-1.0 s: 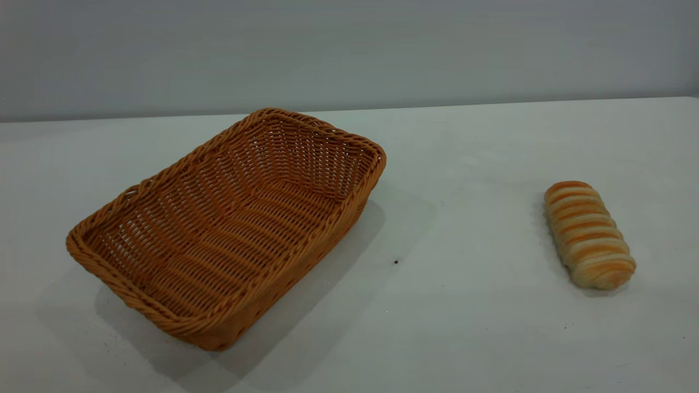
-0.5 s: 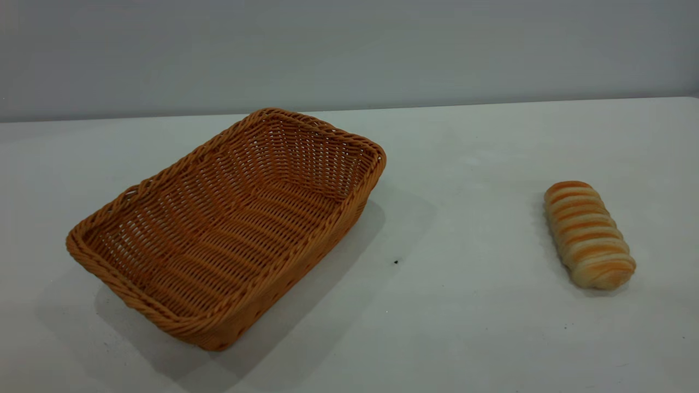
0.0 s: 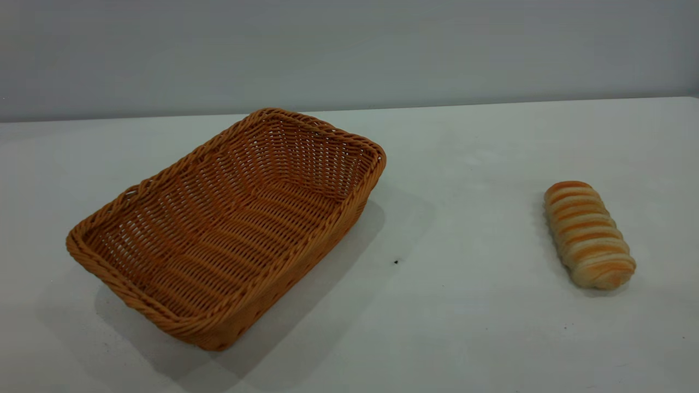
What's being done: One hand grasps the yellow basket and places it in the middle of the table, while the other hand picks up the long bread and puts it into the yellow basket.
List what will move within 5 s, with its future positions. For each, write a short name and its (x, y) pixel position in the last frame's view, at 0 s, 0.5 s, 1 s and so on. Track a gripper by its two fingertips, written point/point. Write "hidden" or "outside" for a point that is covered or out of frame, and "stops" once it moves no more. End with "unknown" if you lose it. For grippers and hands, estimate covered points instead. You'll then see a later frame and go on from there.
yellow-brown wicker basket: (227, 227) (227, 227) (227, 227) (227, 227) (233, 226) (249, 222) (264, 218) (299, 218) (334, 218) stops
long striped bread: (589, 235) (589, 235) (589, 235) (589, 235) (589, 235) (589, 235) (589, 235) (589, 235) (589, 235) (591, 236) (491, 161)
robot's left gripper: outside outside outside outside (64, 285)/(122, 251) (127, 316)/(160, 290) (150, 271)/(158, 266) (200, 204)/(208, 203) (216, 230)/(234, 226) (164, 147)/(214, 142) outside
robot's right gripper: outside outside outside (604, 47)/(654, 43) (524, 107)/(569, 99) (524, 105)/(569, 96) (539, 106)/(584, 102) (587, 108)/(632, 106) (567, 198)/(607, 195) (586, 234)/(593, 233) (511, 118)/(515, 117)

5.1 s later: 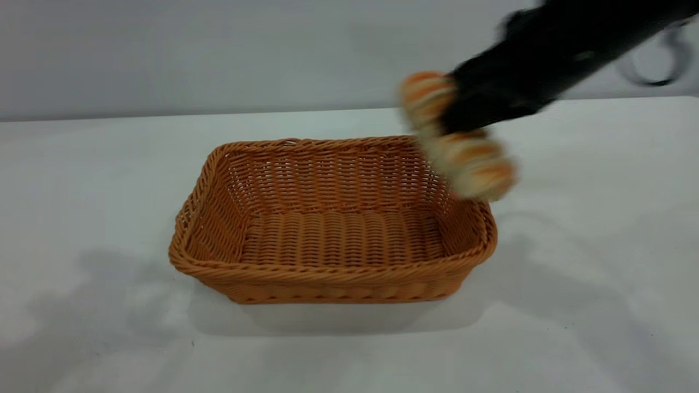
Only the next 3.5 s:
long striped bread: (458, 136) (363, 183) (355, 200) stops
robot's right gripper: (455, 127)/(459, 127) (341, 178)/(369, 168) (465, 66)/(499, 56) outside outside outside outside outside

